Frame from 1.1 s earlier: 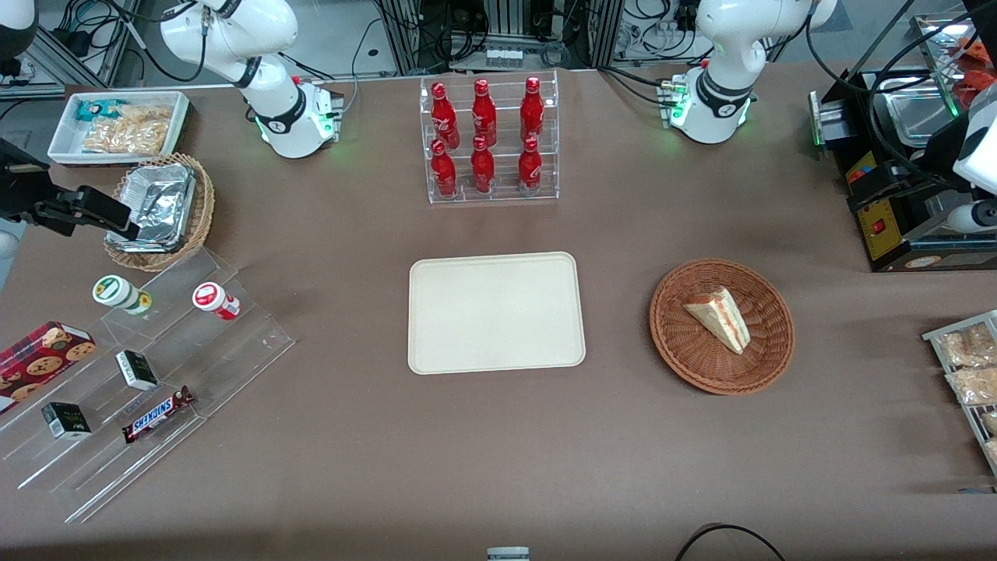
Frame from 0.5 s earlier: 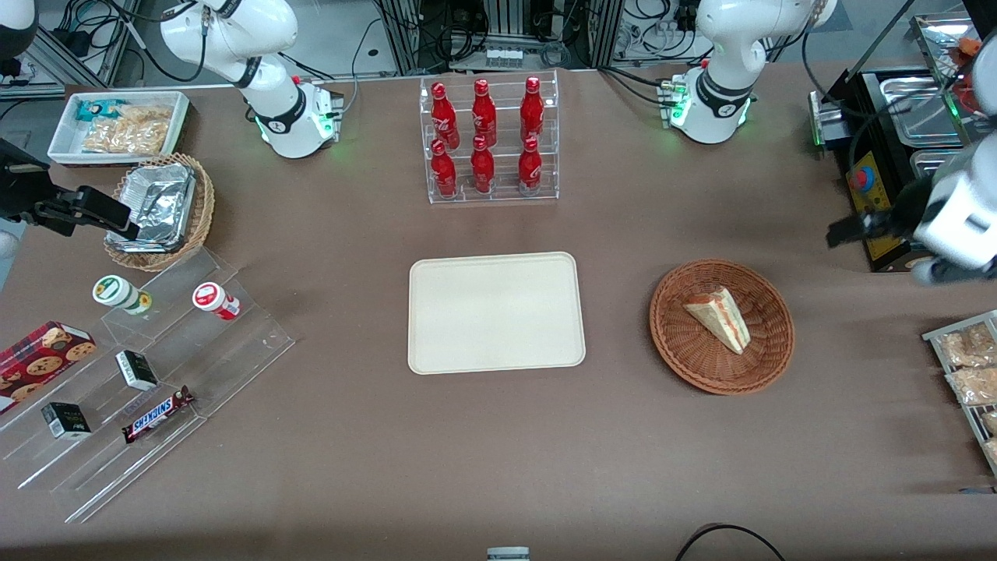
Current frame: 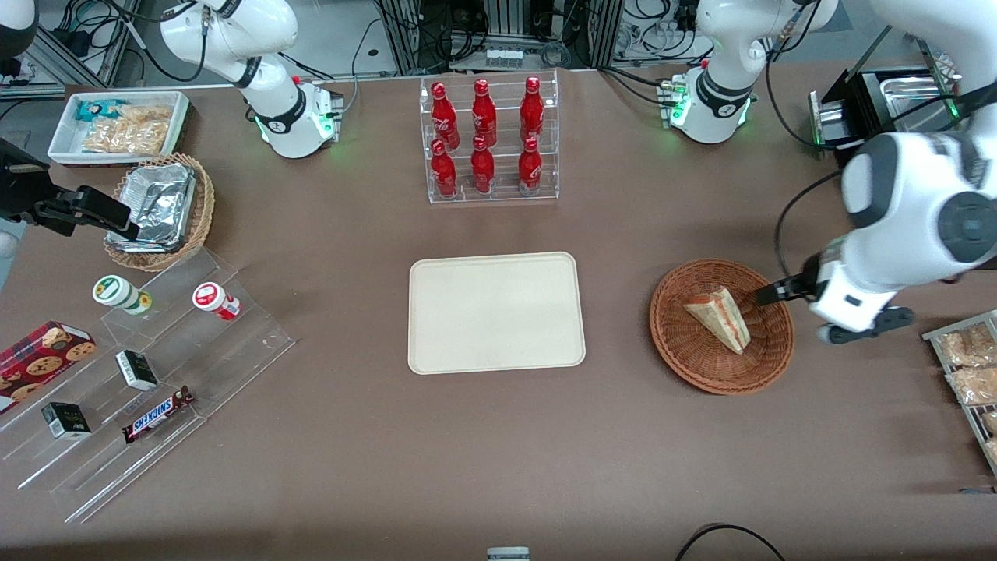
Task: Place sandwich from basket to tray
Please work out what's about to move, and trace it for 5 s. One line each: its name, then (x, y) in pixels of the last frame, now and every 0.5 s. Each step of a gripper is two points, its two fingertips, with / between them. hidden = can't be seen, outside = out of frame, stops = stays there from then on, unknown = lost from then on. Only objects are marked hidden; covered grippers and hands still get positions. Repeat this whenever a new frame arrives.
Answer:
triangular sandwich: (718, 319) (718, 319) (718, 319) (719, 321) (713, 316) (697, 302) (638, 299) (551, 303) (497, 298) stops
gripper: (758, 300)/(804, 286) (720, 305)/(754, 279) (709, 305)/(740, 280) (705, 313)/(727, 293) (722, 307)/(728, 302) (738, 280)/(745, 275) (622, 268)/(630, 266) (541, 274)/(548, 273) (490, 272)/(496, 272) (488, 279)/(494, 278) (487, 282)/(499, 281)

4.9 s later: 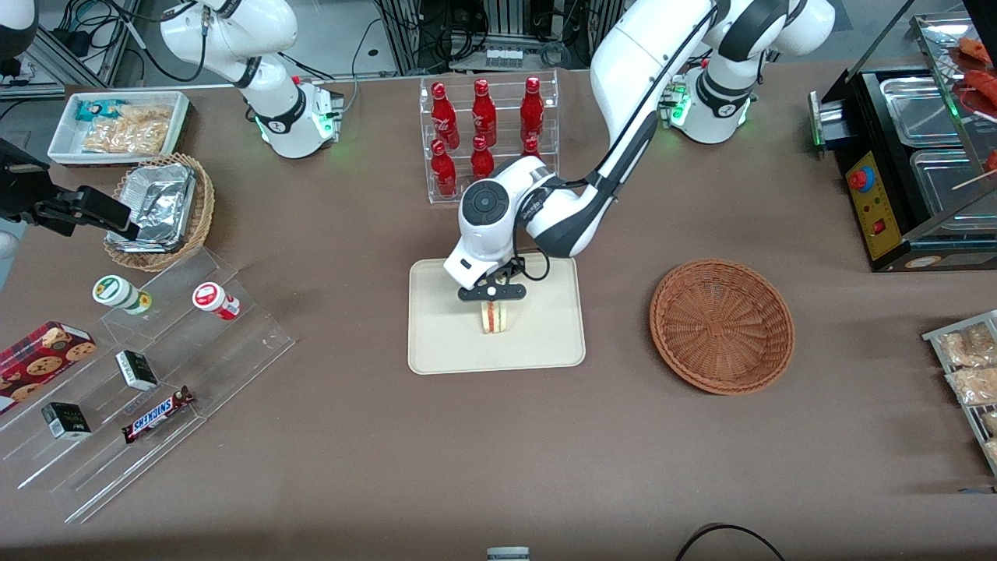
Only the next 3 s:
gripper: (489, 281)/(497, 280) (479, 281)/(512, 279) (561, 263)/(611, 246) (724, 227)/(781, 205) (799, 186)/(860, 168) (827, 171)/(890, 158) (833, 175)/(898, 165)

